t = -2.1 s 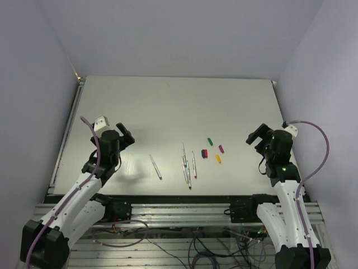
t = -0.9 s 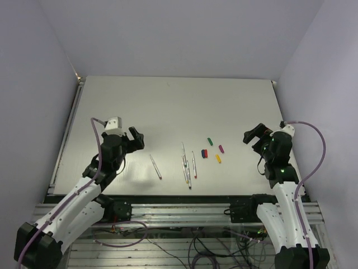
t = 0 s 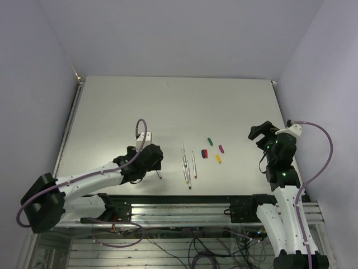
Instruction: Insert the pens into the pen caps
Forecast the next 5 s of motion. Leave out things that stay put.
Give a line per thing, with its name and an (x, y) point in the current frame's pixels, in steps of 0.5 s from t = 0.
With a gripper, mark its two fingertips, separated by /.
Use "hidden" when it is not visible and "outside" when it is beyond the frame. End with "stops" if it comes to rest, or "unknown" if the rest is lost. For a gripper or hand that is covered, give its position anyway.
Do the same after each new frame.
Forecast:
white pen with purple end: (156, 167) (156, 167) (156, 167) (156, 167) hidden hidden (166, 160) (170, 157) stops
robot's left gripper: (140, 161)/(157, 161) (146, 165)/(163, 166) (148, 168)/(161, 168) (150, 169)/(162, 169) (155, 168)/(155, 168) (157, 168)/(157, 168) (169, 161)/(169, 161) stops
robot's right gripper: (253, 127)/(268, 136) (252, 130)/(266, 138) (250, 132)/(263, 140) (249, 133)/(262, 141) (249, 135)/(262, 142) (241, 141)/(252, 146) (223, 151)/(233, 153) (221, 148)/(232, 150) (219, 149)/(229, 150) (217, 148)/(226, 149) (217, 147)/(224, 148)

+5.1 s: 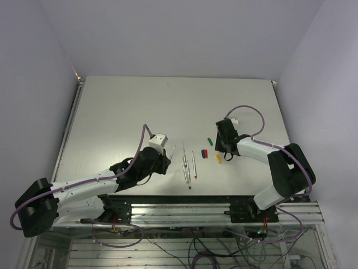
white pen with purple end: (171, 159) (170, 158) (175, 156) (186, 152) (196, 150) (196, 149) (197, 148) (197, 147) (196, 147) (192, 149) (184, 150)
purple pen cap: hidden hidden hidden (214, 124) (207, 122) (204, 124) (204, 125) (203, 126) (199, 131) (193, 134) (185, 135)
robot's left gripper: (170, 161)/(170, 161) (169, 162)/(169, 162) (172, 158)/(172, 158) (191, 155)/(191, 155) (196, 153)/(196, 153) (196, 151)/(196, 151) (197, 150)/(197, 150) (197, 150)/(197, 150) (197, 149)/(197, 149) (192, 149)/(192, 149) (185, 149)/(185, 149)
robot's right gripper: (218, 147)/(224, 148) (220, 148)/(221, 149) (220, 135)/(221, 135) (213, 122)/(213, 122) (207, 120)/(207, 120) (205, 123)/(205, 123) (204, 123)/(204, 123) (203, 124)/(204, 124) (199, 130)/(199, 130) (192, 133)/(193, 133) (185, 134)/(185, 134)

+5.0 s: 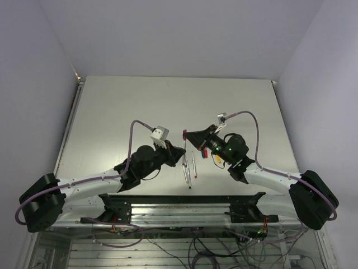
white pen with purple end: (184, 150) (174, 150) (161, 151) (153, 144) (157, 145) (158, 146) hidden (158, 146) stops
purple pen cap: (185, 135) (176, 136) (162, 138) (152, 132) hidden hidden hidden (161, 136) stops
robot's left gripper: (184, 149)/(184, 149) (174, 151)/(174, 151) (162, 151)/(162, 151) (153, 146)/(153, 146) (155, 145)/(157, 145) (151, 146)/(161, 146) (155, 140)/(165, 140) (170, 162)/(179, 165) (178, 165)/(187, 168) stops
robot's right gripper: (184, 134)/(185, 134) (187, 125)/(193, 124) (197, 120)/(211, 122) (211, 124)/(227, 129) (214, 129)/(230, 135) (214, 132)/(230, 138) (216, 138)/(229, 144) (219, 143)/(231, 148) stops

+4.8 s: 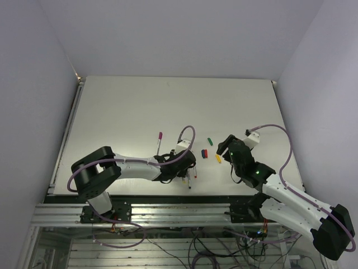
white pen with yellow end: (183, 170) (182, 170) (180, 171) (179, 173) (177, 174) (174, 172) (170, 170) (167, 169) (167, 166) (174, 158) (187, 152)
yellow pen cap: (218, 159) (218, 159) (218, 159) (218, 159) (218, 159) hidden hidden hidden hidden (215, 135) (212, 127)
robot's left gripper: (178, 167)/(185, 170) (177, 168)/(183, 170) (177, 169)/(181, 171) (179, 171)/(179, 171) (178, 172)/(178, 172) (172, 172)/(172, 172) (169, 167)/(169, 167) (168, 167)/(168, 167) (167, 166)/(167, 166) (175, 155)/(175, 155) (190, 150)/(190, 150)
robot's right gripper: (220, 144)/(232, 150) (219, 144)/(231, 150) (219, 145)/(230, 151) (219, 146)/(230, 151) (219, 152)/(224, 153) (215, 156)/(222, 157) (214, 157)/(221, 158) (215, 157)/(219, 158) (214, 156)/(215, 156) (216, 132)/(217, 132) (211, 128)/(212, 128)

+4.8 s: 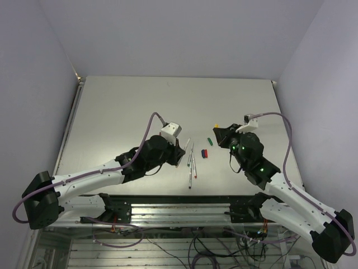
white pen with yellow end: (183, 152) (192, 151) (193, 149) (194, 148) (194, 147) (193, 147) (191, 148) (187, 149) (181, 149) (178, 148) (165, 145)
yellow pen cap: (215, 128) (205, 126) (204, 126) (202, 127) (201, 127) (199, 130) (194, 133) (187, 136) (181, 135) (178, 135) (165, 132)
robot's left gripper: (184, 152)/(184, 152) (193, 150)/(193, 150) (195, 149)/(195, 149) (194, 148)/(194, 148) (194, 147)/(194, 147) (194, 147)/(194, 147) (192, 147)/(192, 147) (186, 146)/(186, 146) (181, 146)/(181, 146) (179, 143)/(179, 143) (167, 146)/(167, 146)
robot's right gripper: (216, 128)/(217, 129) (206, 125)/(207, 125) (204, 124)/(204, 124) (202, 125)/(202, 125) (201, 127)/(201, 126) (199, 128)/(199, 128) (193, 134)/(193, 133) (187, 135)/(187, 135) (180, 136)/(181, 136) (179, 138)/(183, 137) (199, 127)/(211, 128)

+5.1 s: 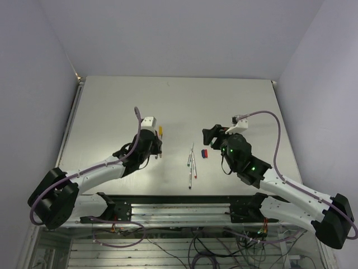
white pen with yellow end: (161, 143) (148, 143) (148, 145) stops
yellow pen cap: (161, 131) hidden (149, 135) hidden hidden (148, 136) stops
robot's left gripper: (160, 142)/(160, 142) (143, 137)/(143, 137) (147, 145)/(147, 145) (145, 144)/(151, 143) (145, 132)/(152, 132) (170, 144)/(177, 146) (183, 148)/(190, 151) (186, 153)/(193, 156) (185, 154)/(192, 157) (186, 151)/(190, 153) (180, 151)/(184, 152)
robot's right gripper: (204, 129)/(217, 131) (209, 134)/(221, 135) (208, 136)/(219, 136) (208, 138)/(219, 139) (212, 137)/(222, 138) (218, 135)/(230, 139) (220, 138)/(232, 142) stops

